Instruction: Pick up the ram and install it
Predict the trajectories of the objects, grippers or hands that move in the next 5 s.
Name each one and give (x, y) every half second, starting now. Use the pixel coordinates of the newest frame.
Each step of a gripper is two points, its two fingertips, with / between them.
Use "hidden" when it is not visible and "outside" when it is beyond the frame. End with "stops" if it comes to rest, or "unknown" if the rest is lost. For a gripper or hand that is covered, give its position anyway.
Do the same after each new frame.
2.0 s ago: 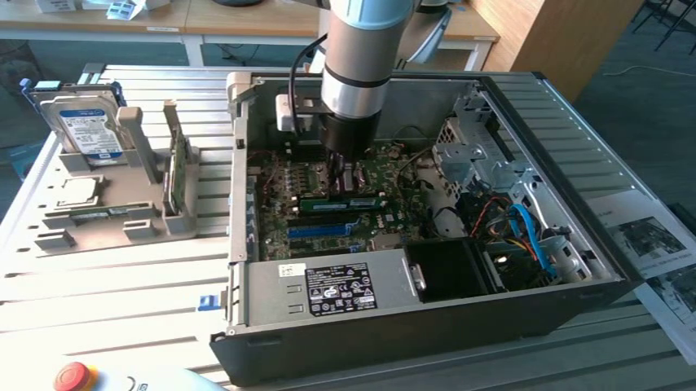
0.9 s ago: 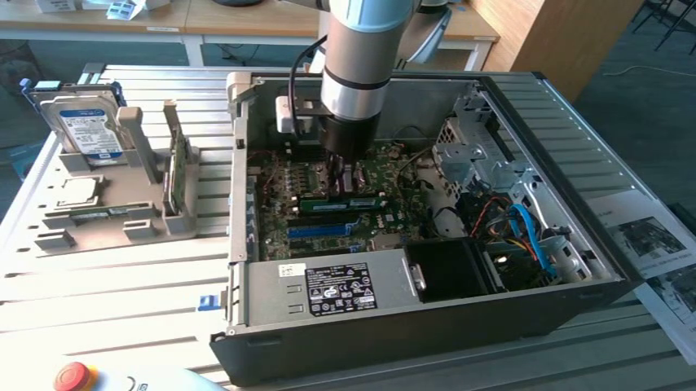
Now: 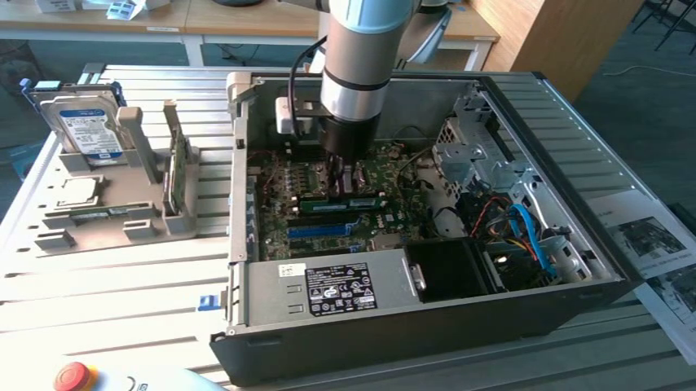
gripper: (331, 201)/(331, 202) (331, 202)/(331, 202) (331, 203)/(331, 203) (331, 203)/(331, 203) (331, 203)/(331, 203) (331, 200)/(331, 201) (332, 196)/(332, 196) (332, 190)/(332, 191) (334, 183)/(334, 184) (335, 176)/(335, 177) (336, 170)/(336, 170)

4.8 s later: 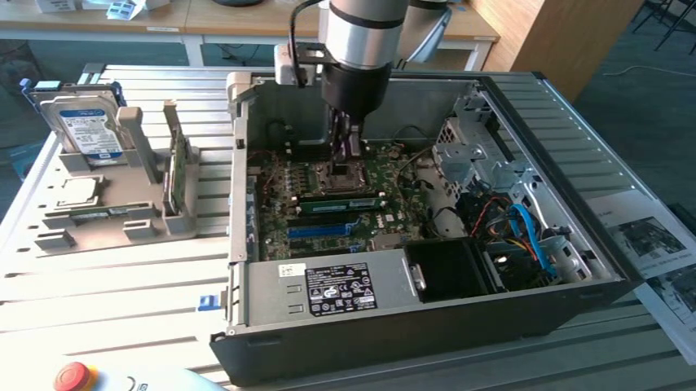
gripper: (336, 172)/(336, 172) (337, 166)/(337, 166) (338, 159)/(338, 159) (339, 153)/(339, 153) (340, 146)/(340, 146) (341, 139)/(341, 139) (342, 135)/(342, 135) (342, 135)/(342, 135) (342, 135)/(342, 135) (346, 135)/(346, 135) (353, 135)/(353, 135)

